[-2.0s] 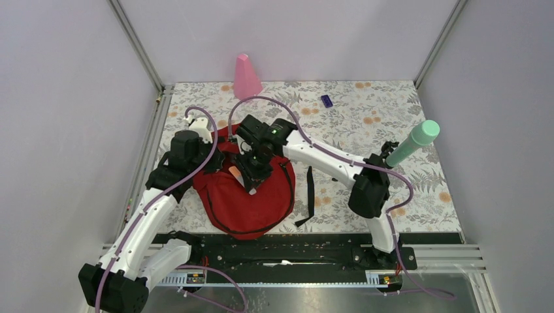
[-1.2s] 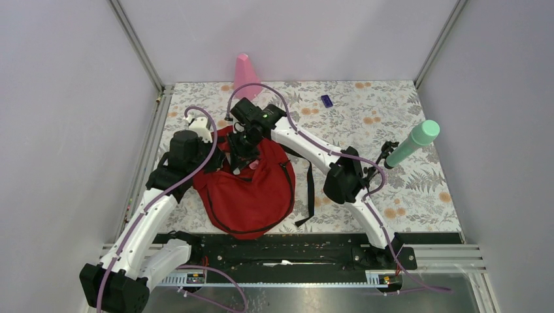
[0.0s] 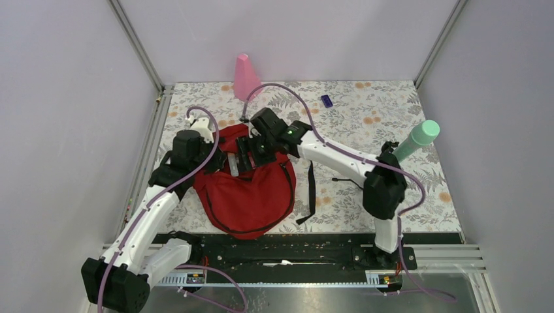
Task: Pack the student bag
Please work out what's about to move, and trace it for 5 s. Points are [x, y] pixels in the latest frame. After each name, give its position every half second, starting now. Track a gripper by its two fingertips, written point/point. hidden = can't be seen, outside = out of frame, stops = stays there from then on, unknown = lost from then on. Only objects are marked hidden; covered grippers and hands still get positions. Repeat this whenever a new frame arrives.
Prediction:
robot's left gripper: [225, 156]/[225, 156] [232, 166]/[238, 166] [217, 163]/[238, 163] [189, 160]/[211, 149] [180, 167]/[196, 150] [180, 171]/[196, 154] [181, 171]/[196, 153] [182, 171]/[198, 153] [194, 169]/[209, 156] [201, 171]/[211, 164] [204, 171]/[211, 166]
robot's right gripper: [240, 171]/[255, 165] [262, 174]/[277, 168] [260, 177]/[275, 170] [240, 173]/[255, 160] [209, 181]/[215, 164] [210, 199]/[212, 184] [207, 187]/[210, 175] [207, 184]/[210, 171] [236, 177]/[244, 166] [246, 184]/[255, 177] [244, 179]/[253, 173]

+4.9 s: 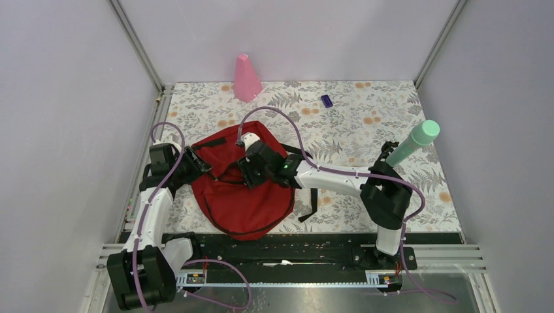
orange marker with grey cap: hidden hidden [240, 171] [241, 176] [242, 180] [229, 169] hidden hidden hidden hidden hidden
robot's left gripper: [204, 171]/[211, 166] [208, 170]/[212, 167] [213, 167]/[213, 167] [213, 166]/[213, 166] [213, 165]/[213, 165] [212, 163]/[213, 163] [213, 163]/[213, 163] [207, 166]/[213, 162] [180, 170]/[197, 157] [174, 174]/[192, 159] [174, 174]/[193, 159]
robot's right gripper: [245, 180]/[254, 174] [239, 177]/[248, 171] [243, 177]/[248, 174] [243, 182]/[247, 178] [246, 188]/[250, 184] [227, 174]/[231, 170] [228, 178]/[240, 167] [230, 172]/[244, 159] [207, 182]/[216, 170] [205, 177]/[211, 169] [208, 179]/[212, 173]

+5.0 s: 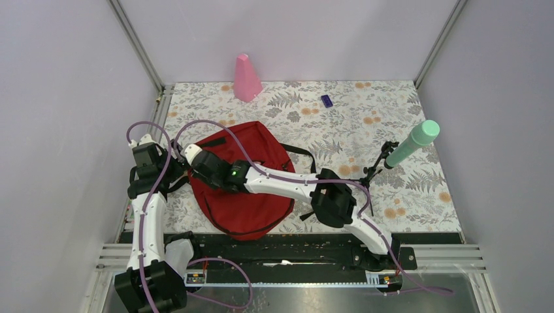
robot's left gripper: [174, 174]/[193, 159] [179, 172]/[197, 158] [195, 166]/[209, 155] [206, 167]/[214, 161] [213, 164]/[213, 164] [211, 165]/[211, 165] [214, 165]/[214, 165] [213, 168]/[225, 162] [222, 179]/[236, 173] [227, 185]/[237, 180] [231, 178]/[232, 178]
robot's right gripper: [209, 179]/[212, 174] [211, 174]/[211, 174] [212, 171]/[212, 171] [214, 171]/[214, 171] [218, 168]/[218, 168] [227, 169]/[227, 169] [235, 165]/[235, 165] [239, 161]/[239, 161] stops

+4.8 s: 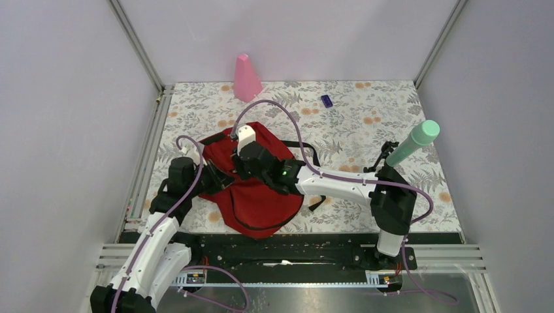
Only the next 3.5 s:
red backpack: [252, 180] [250, 181] [244, 180] [241, 179] [238, 178] stops
robot's left gripper: [233, 179]/[233, 178] [226, 178]/[227, 178] [215, 177]/[215, 176] [209, 176]/[210, 176] [206, 175]/[207, 174] [174, 168]/[195, 155] [160, 122]/[189, 116] [161, 129]/[190, 125]
robot's right gripper: [236, 163]/[236, 163] [250, 151]/[250, 151] [260, 148]/[260, 148] [270, 151]/[270, 151] [269, 153]/[271, 152] [268, 140]/[291, 129] [282, 126]/[307, 114] [290, 134]/[314, 119]

